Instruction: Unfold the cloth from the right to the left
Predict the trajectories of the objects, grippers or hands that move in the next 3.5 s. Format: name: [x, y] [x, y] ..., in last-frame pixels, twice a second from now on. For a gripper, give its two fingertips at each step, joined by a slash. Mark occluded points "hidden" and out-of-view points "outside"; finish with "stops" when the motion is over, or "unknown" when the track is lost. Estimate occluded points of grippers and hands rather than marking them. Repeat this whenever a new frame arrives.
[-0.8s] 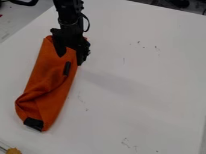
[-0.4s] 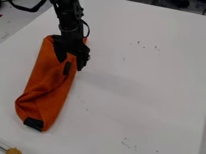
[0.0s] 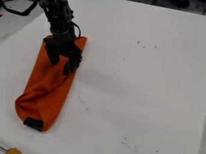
orange cloth: [50, 82] [49, 82] [49, 81] [46, 80] [41, 78] [37, 76] [35, 74] [35, 74]
black robot gripper: [54, 65]/[72, 72] [57, 68]/[69, 72] [59, 71]/[65, 72] [45, 70]/[49, 70] [20, 66]/[23, 66] [0, 63]/[2, 63] outside outside

